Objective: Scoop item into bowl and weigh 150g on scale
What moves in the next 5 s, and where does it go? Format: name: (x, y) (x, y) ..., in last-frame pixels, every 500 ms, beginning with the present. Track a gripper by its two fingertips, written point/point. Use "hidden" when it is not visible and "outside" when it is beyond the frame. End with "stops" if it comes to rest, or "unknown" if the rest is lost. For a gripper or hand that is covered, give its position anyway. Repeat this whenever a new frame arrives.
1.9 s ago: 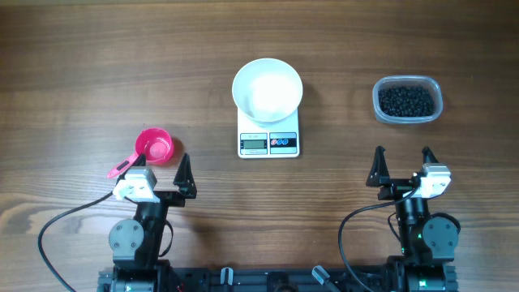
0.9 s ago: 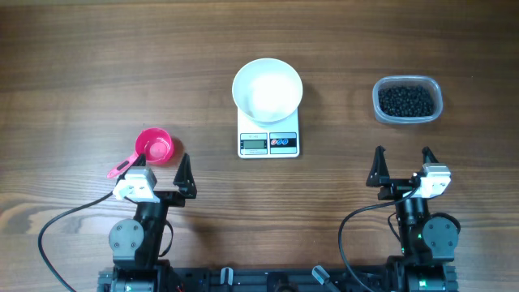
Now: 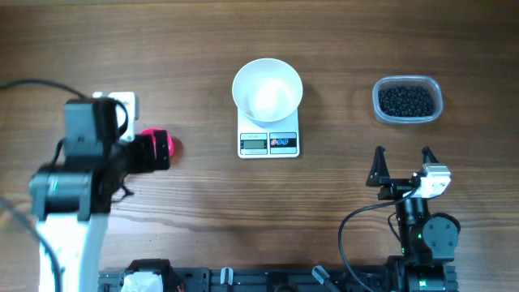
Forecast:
pink measuring scoop: (149, 149) (149, 149) (156, 147) (178, 129) (194, 120) (196, 118) stops
robot's left gripper: (114, 143)/(164, 142) (153, 137)/(191, 135) (173, 139)/(182, 138) (182, 112)/(182, 112) (193, 116)/(199, 91) (190, 97)/(199, 61) (177, 118)/(220, 114) (176, 141)/(209, 137) (188, 138)/(214, 135) (196, 138)/(208, 136) (196, 136)/(206, 134)

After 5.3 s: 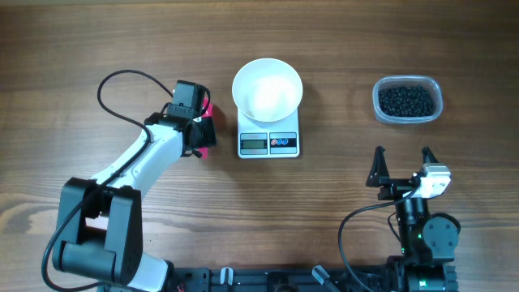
pink measuring scoop: (200, 117) (188, 109) (190, 108) (199, 117) (185, 128) (174, 136) stops
robot's left gripper: (197, 136)/(205, 134) (194, 120)/(197, 118) (202, 125)/(202, 125) (195, 133)/(195, 133) (191, 159)/(200, 152) (178, 160)/(189, 154) (175, 154)/(184, 150) (175, 151)/(183, 147) (178, 150)/(182, 148) (171, 148)/(185, 142) (171, 153)/(185, 147)

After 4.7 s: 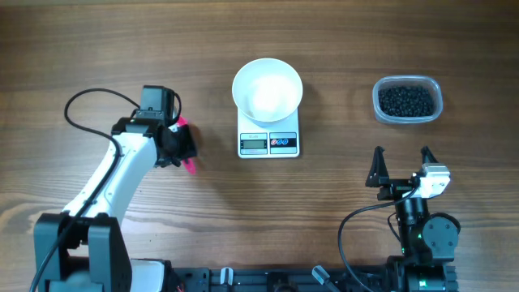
pink measuring scoop: (175, 135) (176, 136) (176, 136) (178, 126) (180, 116) (183, 107) stops
robot's left gripper: (176, 154)/(191, 149) (176, 156)/(189, 150) (180, 157)/(188, 153) (182, 155)/(186, 153) (188, 140)/(192, 138) (191, 125)/(195, 122) (197, 124)/(201, 120) (199, 121)/(203, 117) (203, 120)/(206, 116) stops
robot's right gripper: (378, 148)/(422, 148) (378, 148)/(422, 148) (378, 148)/(422, 148) (378, 148)/(419, 149) (354, 157)/(368, 152) (251, 157)/(272, 143) (205, 144)/(221, 137) (193, 131)/(208, 128) (200, 125)/(210, 125) (204, 123)/(208, 124) (206, 123)/(206, 123)

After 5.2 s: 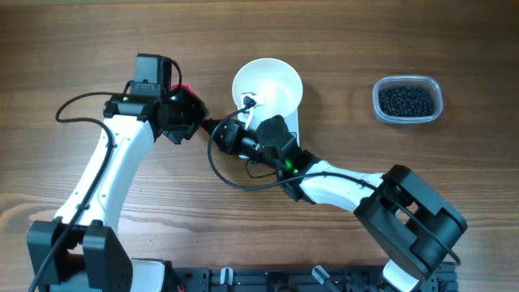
pink measuring scoop: (185, 104) (181, 107) (179, 110) (189, 112) (195, 109) (195, 106) (189, 102) (192, 101) (193, 101) (194, 102) (211, 98)
robot's left gripper: (200, 123)/(207, 112) (199, 121)/(204, 114) (193, 121)/(208, 104) (161, 123)/(182, 108) (159, 116)/(169, 101) (178, 113)/(179, 113) (173, 116)/(173, 116) (177, 115)/(177, 115) (177, 115)/(177, 115) (177, 115)/(177, 115) (165, 128)/(189, 96)
robot's right gripper: (206, 124)/(206, 124) (205, 124)/(205, 124) (209, 123)/(209, 123) (221, 126)/(221, 126) (228, 121)/(228, 121) (226, 121)/(226, 121) (221, 121)/(233, 120) (218, 100)/(230, 96) (209, 106)/(217, 103) (211, 104)/(214, 103) (213, 104)/(214, 104)

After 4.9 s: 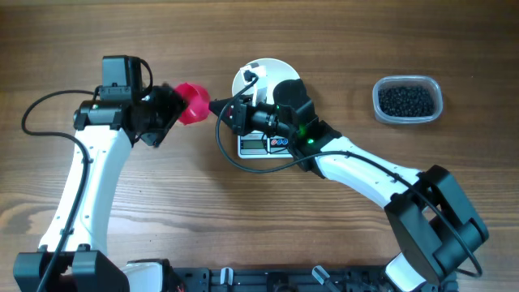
pink measuring scoop: (196, 105) (279, 80) (378, 100) (401, 104) stops
robot's left gripper: (170, 124)/(185, 105) (134, 125)/(174, 111) (244, 133)/(251, 134) (271, 142)/(271, 142) (276, 140)/(276, 140) (273, 138)/(273, 138) (273, 139)/(273, 139) (274, 140)/(274, 140) (274, 141)/(274, 141) (274, 141)/(274, 141) (268, 129)/(268, 129)
robot's right gripper: (211, 105)/(212, 105) (304, 83)/(305, 83) (378, 113)/(379, 113) (407, 108)/(408, 108) stops

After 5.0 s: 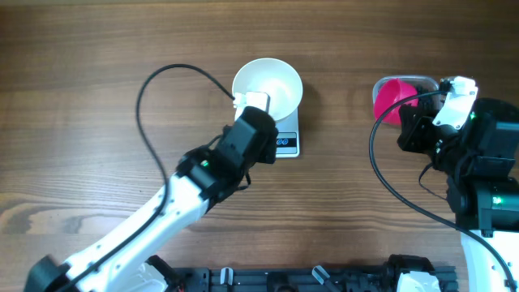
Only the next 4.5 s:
pink measuring scoop: (400, 104) (398, 107) (398, 108) (395, 110) (410, 107) (438, 99) (442, 84) (439, 92) (431, 96) (421, 97)
robot's left gripper: (263, 129)/(263, 129) (225, 143)/(225, 143) (212, 136)/(212, 136) (196, 128)/(236, 151) stops
robot's right gripper: (403, 109)/(404, 109) (402, 111)/(403, 111) (402, 112)/(403, 112) (401, 114)/(401, 114) (419, 116)/(419, 116) (434, 87)/(435, 87) (433, 67)/(434, 67) (428, 82)/(429, 82) (416, 86)/(417, 86) (406, 87)/(406, 87)

